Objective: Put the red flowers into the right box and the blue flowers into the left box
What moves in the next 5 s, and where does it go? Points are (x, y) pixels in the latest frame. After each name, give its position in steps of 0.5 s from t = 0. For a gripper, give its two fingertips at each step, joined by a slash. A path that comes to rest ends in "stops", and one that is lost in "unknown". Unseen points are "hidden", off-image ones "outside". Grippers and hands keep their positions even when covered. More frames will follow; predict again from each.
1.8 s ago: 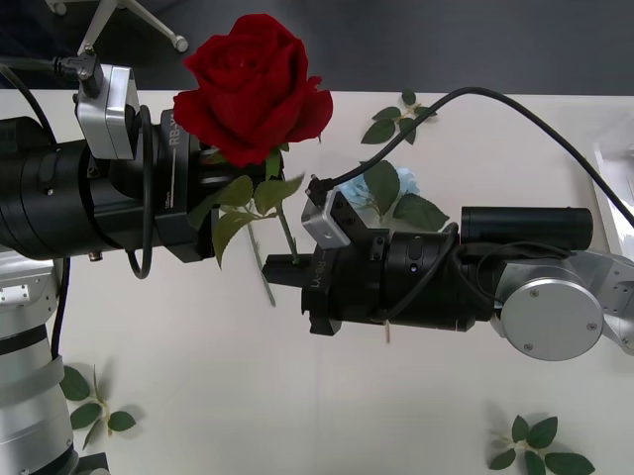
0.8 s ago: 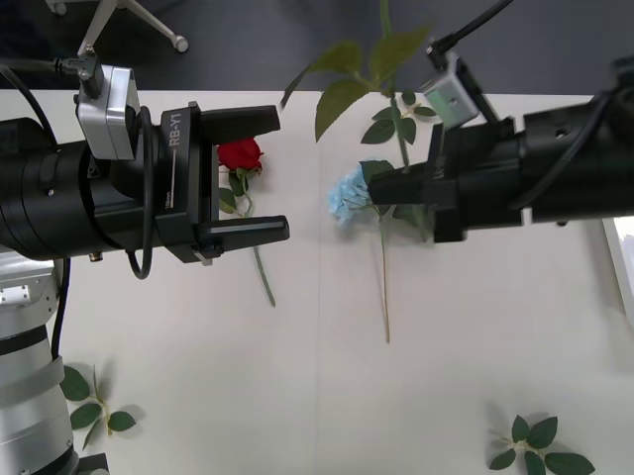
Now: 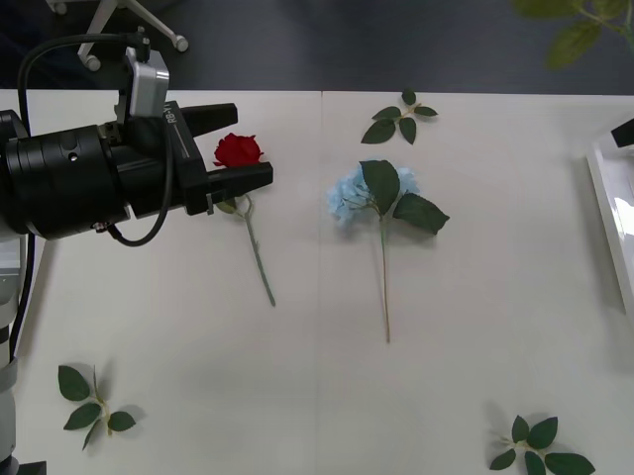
red rose: (245, 198) (245, 198) (245, 198) (245, 198) (245, 198) (245, 198) (245, 198) (245, 198) (258, 196) (255, 145) (252, 95)
robot's left gripper: (267, 168)/(237, 115) (258, 181)/(217, 153) (278, 184)/(228, 183) (265, 198)/(215, 205) (276, 221)/(227, 227) (274, 211)/(226, 217) (284, 217)/(237, 224) (270, 224)/(249, 227) (258, 225)/(258, 225) (276, 183)/(276, 183) (261, 140)/(261, 141)
robot's right gripper: (620, 135)/(620, 134) outside outside outside outside outside (528, 228)/(555, 229) (474, 253)/(505, 255) (411, 269)/(441, 271) (382, 261)/(411, 263) (376, 270)/(405, 272)

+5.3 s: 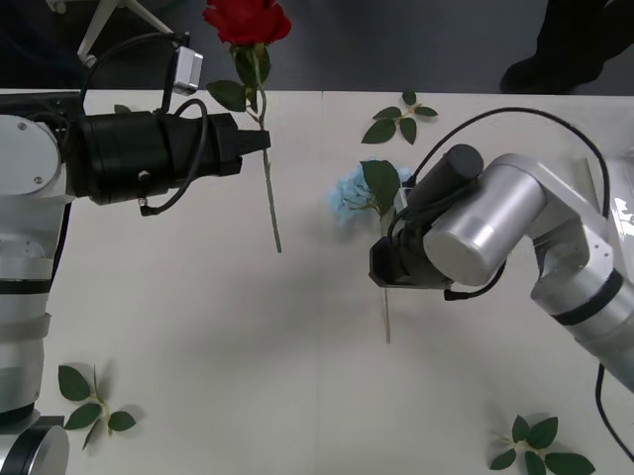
red rose: (252, 87) (233, 72) (203, 81) (195, 86) (194, 87) (194, 87) (193, 90) (184, 99) (218, 81) (327, 45) (537, 20)
robot's left gripper: (266, 137)/(266, 137) (266, 128)/(266, 127) (271, 160)/(271, 159) (266, 161)/(266, 160) (266, 161)/(266, 160) (266, 161)/(266, 160) (266, 161)/(266, 160) (266, 161)/(266, 160) (266, 189)/(267, 136) (266, 197)/(267, 131) (221, 214)/(223, 148)
robot's right gripper: (379, 273)/(409, 274) (477, 221)/(510, 222) (487, 230)/(504, 212) (437, 278)/(447, 243) (347, 260)/(357, 222) (297, 245)/(309, 210) (261, 229)/(271, 203) (266, 218)/(266, 217) (265, 217)/(265, 216) (358, 196)/(358, 195) (532, 117)/(532, 117)

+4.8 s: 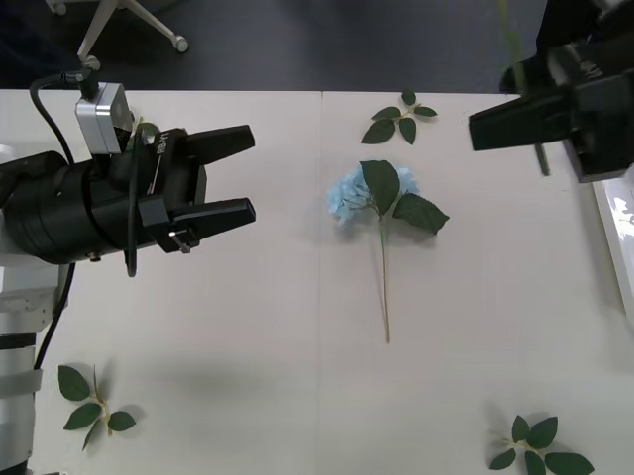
red rose: (510, 25) (576, 12) hidden hidden hidden hidden hidden (626, 190) hidden hidden (626, 190)
robot's left gripper: (248, 204)/(249, 138) (164, 219)/(162, 157) (71, 234)/(59, 175) (34, 240)/(8, 187) (27, 242)/(0, 188) stops
robot's right gripper: (471, 129)/(471, 128) (631, 142)/(631, 142) outside outside outside outside outside (608, 187)/outside (483, 244)/(528, 256) (416, 249)/(463, 258) (376, 282)/(422, 285)

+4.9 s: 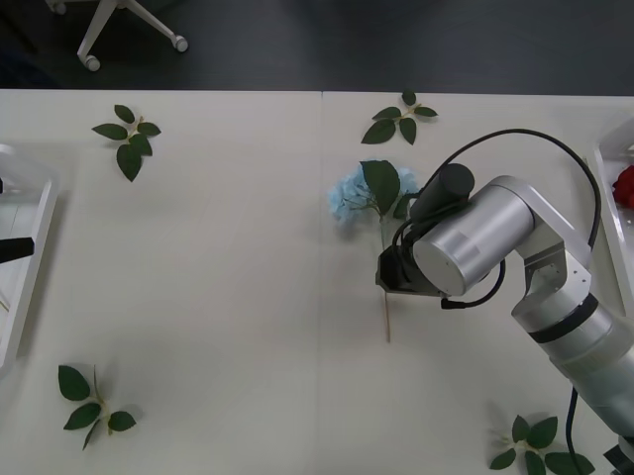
blue hydrangea: (384, 216) (384, 216) (384, 216) (394, 207) (410, 192) (505, 95) (451, 79) (251, 142) (122, 137) (77, 127) (67, 127)
robot's left gripper: (28, 241)/(1, 188) (28, 241)/(1, 188) (28, 241)/(1, 188) (28, 241)/(1, 188) (28, 241)/(1, 188) (28, 241)/(1, 188) (31, 243)/(5, 189) (60, 255)/(43, 199) (73, 262)/(79, 216) (95, 281)/(113, 241) (146, 284)/(162, 246)
robot's right gripper: (381, 278)/(426, 282) (367, 276)/(410, 279) (358, 264)/(400, 267) (382, 260)/(382, 260) (416, 243)/(416, 243) (527, 165)/(528, 165) (458, 161)/(458, 161) (284, 214)/(284, 214) (169, 205)/(169, 205) (146, 202)/(146, 202) (133, 204)/(133, 204)

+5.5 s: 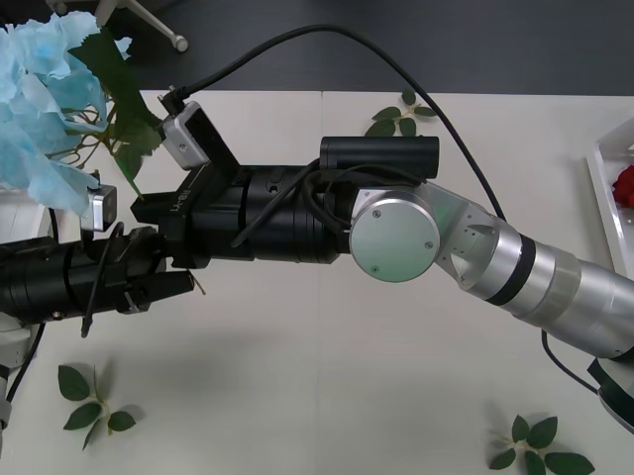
blue hydrangea: (67, 127) (79, 121) (90, 114) (80, 141) (37, 217) (3, 278) hidden hidden hidden hidden (14, 222)
robot's left gripper: (192, 277)/(205, 240) (213, 264)/(215, 261) (214, 262)/(214, 262) (211, 259)/(211, 258) (148, 253)/(148, 253) outside outside outside outside outside outside
robot's right gripper: (133, 204)/(133, 204) (133, 204)/(133, 204) (127, 211)/(139, 197) (109, 234)/(154, 178) (141, 229)/(183, 178) (311, 167)/(324, 113) (446, 250)/(428, 182) (466, 317)/(460, 247) (464, 311)/(466, 245) stops

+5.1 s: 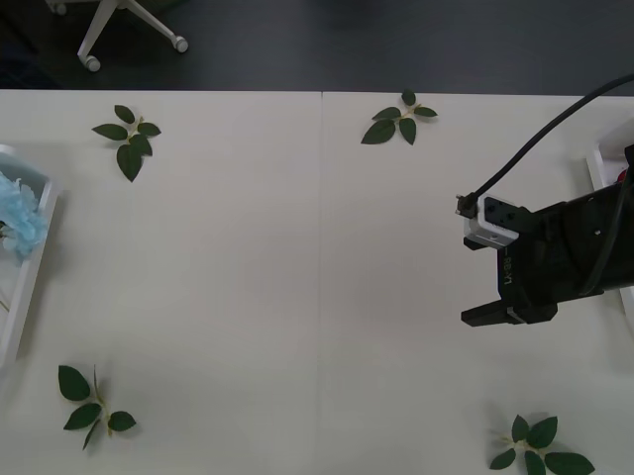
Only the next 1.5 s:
robot's left gripper: outside outside (60, 270)/(59, 211) (108, 274)/(108, 216)

